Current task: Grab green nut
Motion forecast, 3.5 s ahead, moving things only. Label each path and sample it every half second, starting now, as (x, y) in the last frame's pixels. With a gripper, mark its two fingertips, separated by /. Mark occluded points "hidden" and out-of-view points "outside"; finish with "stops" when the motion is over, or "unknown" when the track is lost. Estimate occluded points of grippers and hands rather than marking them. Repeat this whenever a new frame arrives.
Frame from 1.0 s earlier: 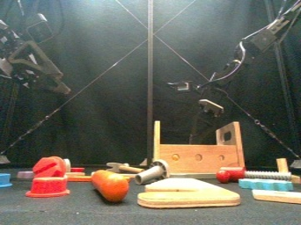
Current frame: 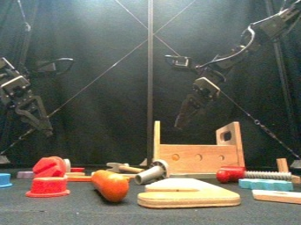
left gripper: (52, 130)/(49, 136) (52, 142)/(48, 145) (50, 155)/(46, 154) (57, 164)/(48, 162) (63, 170)/(51, 168) (59, 171)/(48, 169) (56, 171)/(46, 168) (53, 169)/(44, 167)

